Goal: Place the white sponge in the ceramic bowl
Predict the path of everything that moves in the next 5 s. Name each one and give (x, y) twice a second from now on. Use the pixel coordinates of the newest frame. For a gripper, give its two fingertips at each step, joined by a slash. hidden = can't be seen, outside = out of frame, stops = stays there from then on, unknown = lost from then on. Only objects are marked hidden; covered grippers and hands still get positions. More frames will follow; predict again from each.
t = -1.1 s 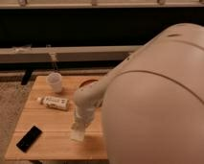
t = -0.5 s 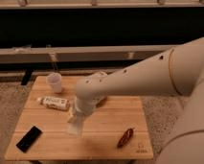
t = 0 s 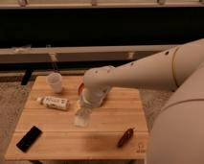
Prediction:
white sponge: (82, 120) (90, 110) (100, 106) (99, 100) (96, 96) (95, 94) (95, 93) (96, 93) (96, 93) (96, 93) (96, 95)
robot's right gripper: (83, 113)/(84, 112) (91, 105)/(92, 105) (100, 100)/(101, 100) (99, 94)/(101, 94) (95, 91)/(96, 91) (94, 89)/(95, 89) (91, 90)/(98, 90) (89, 90)/(100, 89) (90, 90)/(97, 89) (88, 90)/(98, 90) (86, 90)/(100, 89)

